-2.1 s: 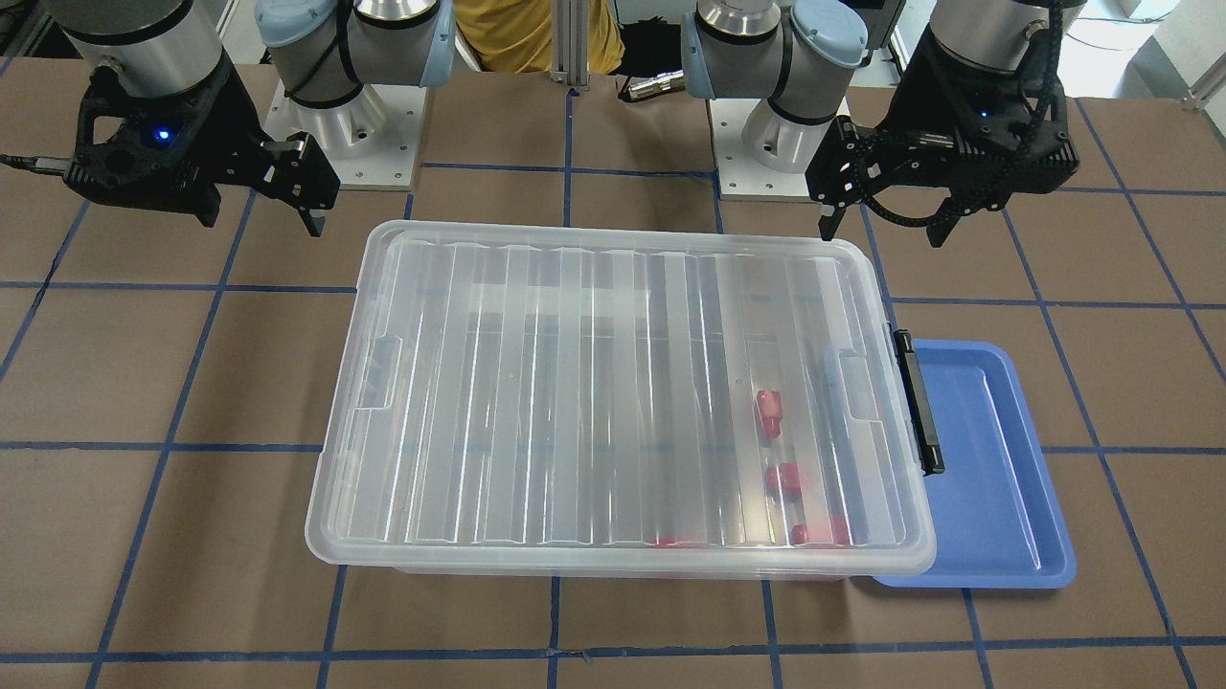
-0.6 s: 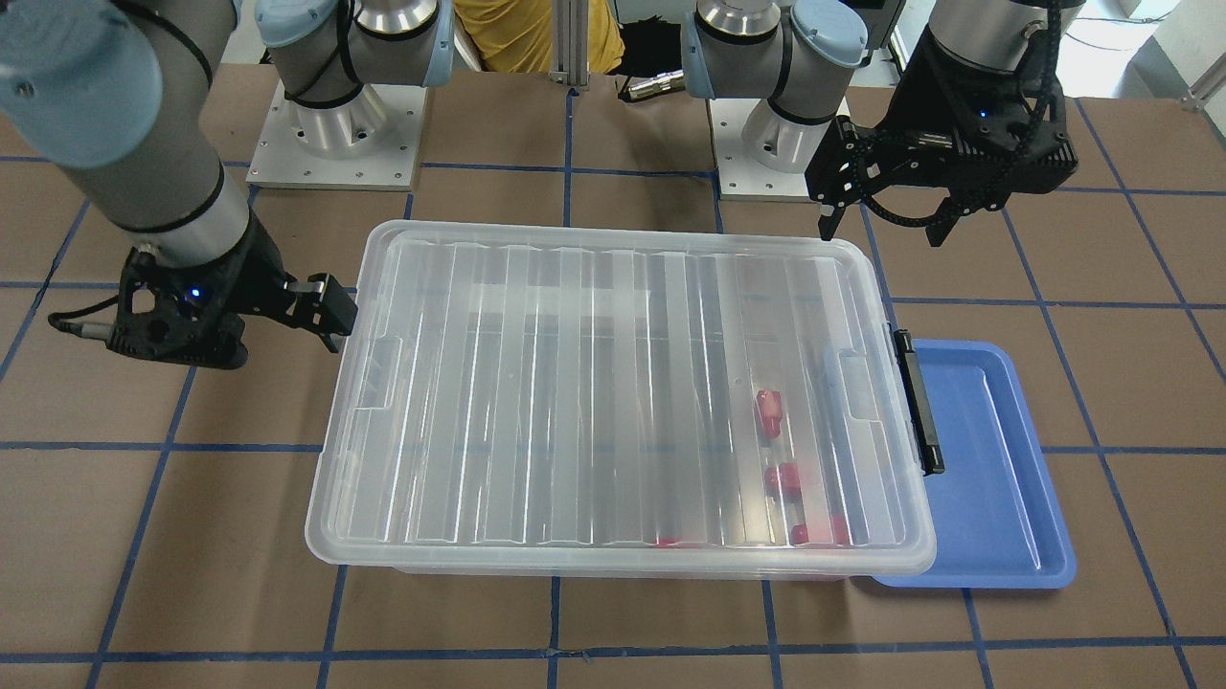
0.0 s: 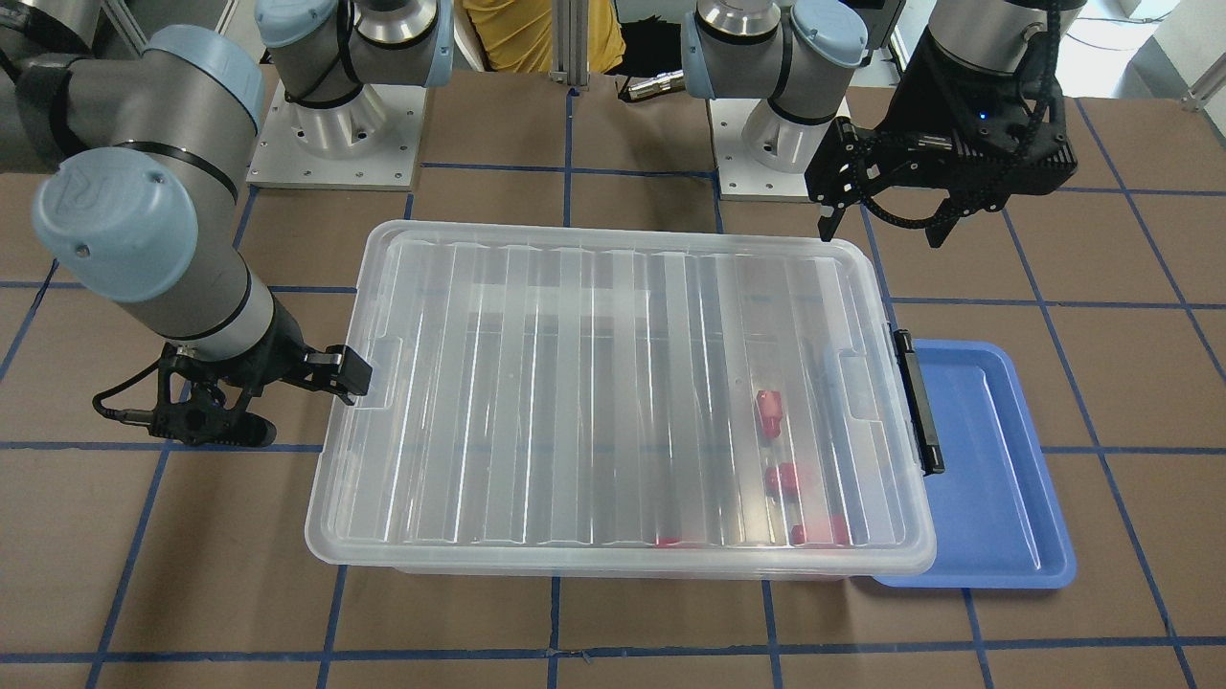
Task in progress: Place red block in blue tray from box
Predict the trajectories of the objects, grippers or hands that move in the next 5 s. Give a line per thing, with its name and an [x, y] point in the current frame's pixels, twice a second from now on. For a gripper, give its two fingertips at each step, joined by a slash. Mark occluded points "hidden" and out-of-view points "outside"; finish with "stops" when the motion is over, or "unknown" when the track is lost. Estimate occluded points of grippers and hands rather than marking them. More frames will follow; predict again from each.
clear plastic box lid: [619, 394] [607, 394] [593, 394] [541, 392] [496, 390] [462, 389] [441, 389] stops
robot's left gripper: [925, 239]/[827, 233] [925, 239]/[827, 233] [926, 238]/[827, 233] [926, 238]/[827, 232] [924, 238]/[826, 233] [923, 239]/[824, 233] [919, 240]/[821, 235] [895, 266]/[804, 259] [852, 329]/[774, 323] [835, 357]/[761, 351] [826, 371]/[754, 366]
robot's right gripper: [349, 394]/[264, 385] [346, 403]/[261, 395] [325, 405]/[238, 400] [257, 406]/[168, 400] [217, 404]/[126, 398] [176, 399]/[82, 396] [161, 398]/[67, 394] [159, 395]/[63, 391] [144, 315]/[40, 308] [144, 237]/[35, 225] [205, 235]/[97, 227]

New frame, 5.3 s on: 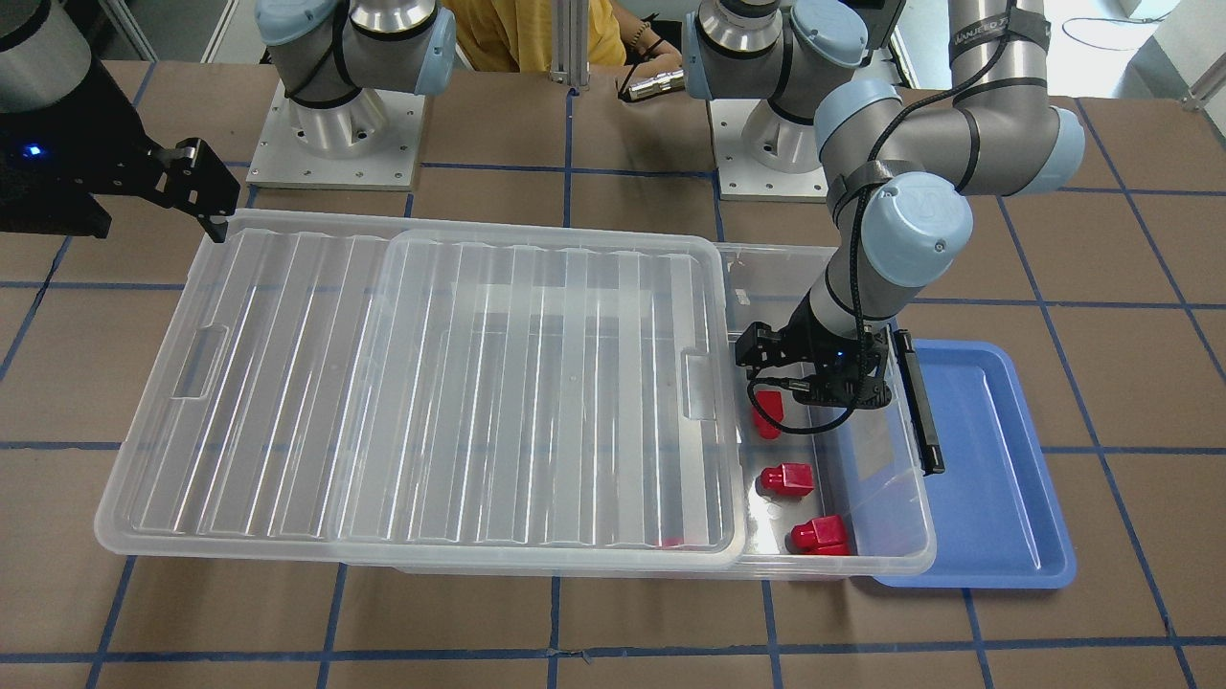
red block: [766, 411] [766, 411] [766, 411] [766, 411] [766, 411] [768, 414] [776, 419] [795, 405] [843, 380] [906, 380] [963, 414]
robot's left gripper: [822, 376]/[752, 371] [813, 388]/[745, 384] [803, 389]/[738, 385] [794, 393]/[731, 389] [789, 396]/[730, 392] [784, 400]/[739, 397] [785, 404]/[761, 403] [800, 397]/[775, 396] [837, 352]/[808, 351] [957, 352]/[926, 349] [1046, 386]/[1019, 380]
robot's right gripper: [217, 234]/[108, 228] [211, 224]/[99, 217] [213, 215]/[101, 208] [215, 213]/[104, 206] [217, 215]/[107, 208] [217, 215]/[106, 208] [217, 214]/[107, 208] [217, 215]/[107, 208] [216, 214]/[105, 207] [209, 216]/[99, 209] [120, 241]/[19, 223]

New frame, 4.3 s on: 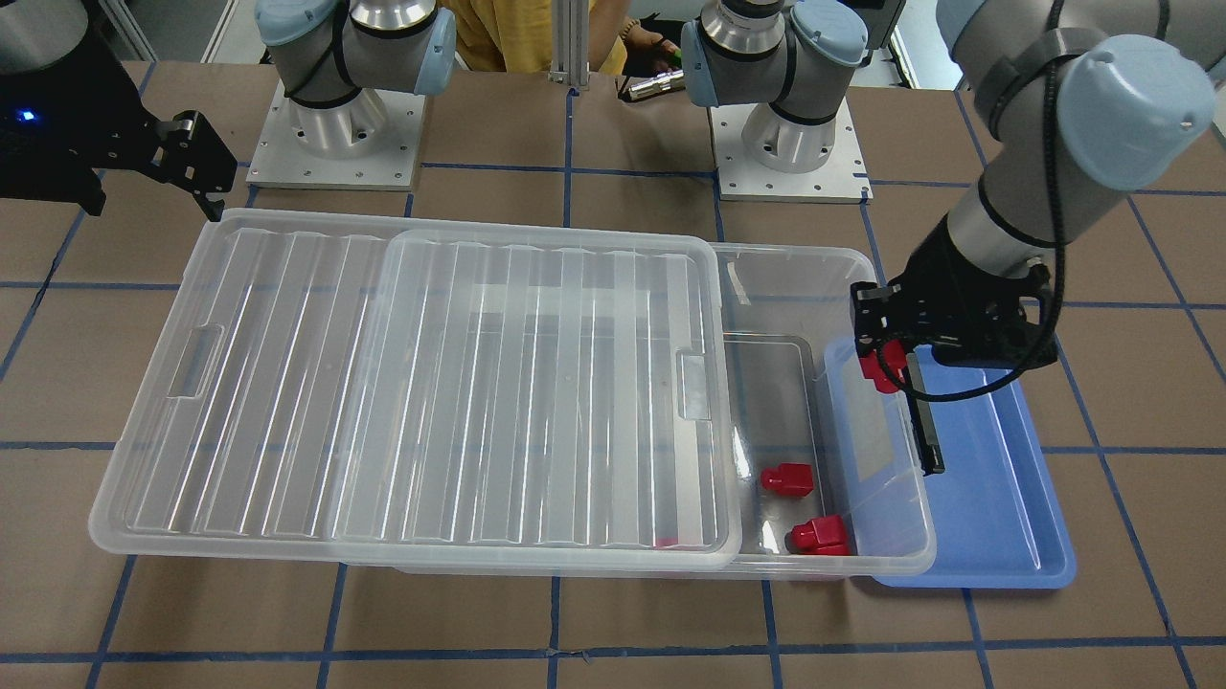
clear plastic box lid: [433, 389] [433, 389] [433, 389] [433, 389] [433, 389] [436, 389] [448, 390] [485, 391] [536, 393] [583, 394] [603, 394]
red block: [883, 366] [939, 400] [996, 435] [992, 445] [972, 448] [958, 450] stops
robot's left gripper: [896, 348]/[866, 347] [1029, 362]/[1000, 357] [1028, 420]/[1002, 415] [990, 434]/[966, 429] [981, 437]/[946, 431] [1030, 425]/[964, 414] [1047, 363]/[965, 351] [946, 272]/[847, 259] [911, 247]/[811, 236] [932, 247]/[833, 239] [939, 244]/[839, 237]
robot's right gripper: [214, 214]/[104, 207] [160, 226]/[51, 213] [107, 269]/[11, 251] [135, 312]/[47, 296] [146, 326]/[57, 315] [165, 322]/[79, 313] [177, 325]/[92, 317] [215, 334]/[134, 324] [264, 338]/[183, 325] [311, 337]/[231, 324] [331, 336]/[251, 323]

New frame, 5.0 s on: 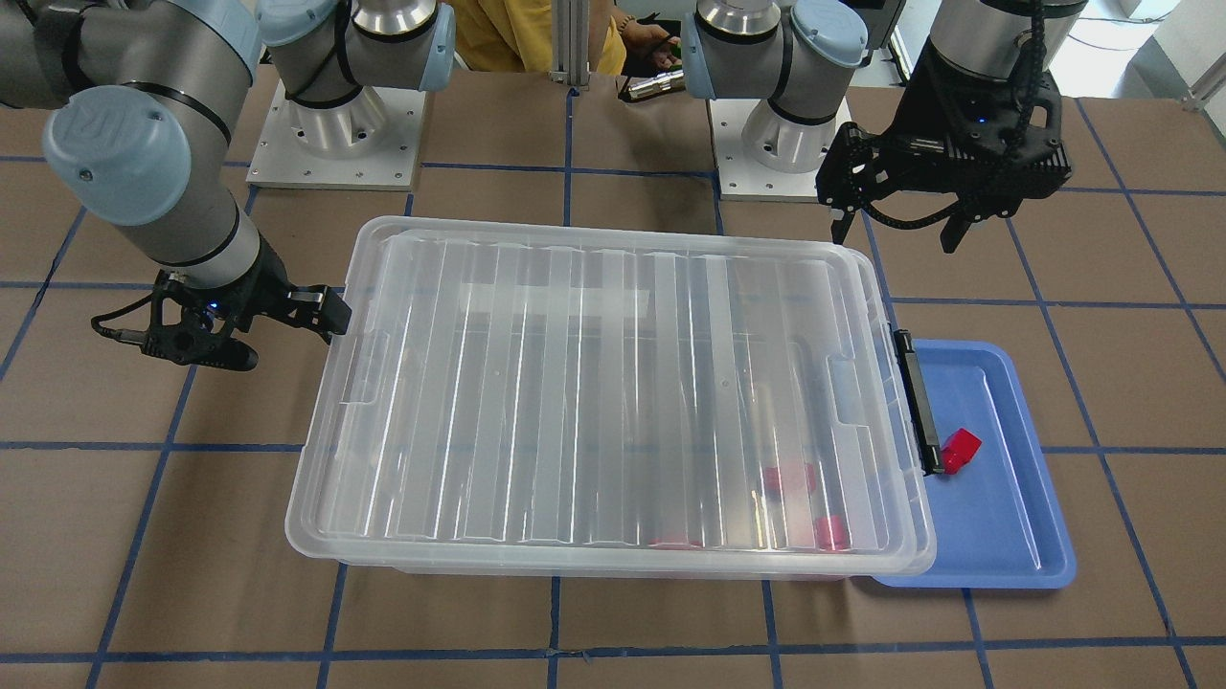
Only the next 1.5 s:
robot's right gripper: [330, 336]/[251, 323] [308, 339]/[222, 325] [270, 268]/[169, 252] [313, 235]/[211, 225]

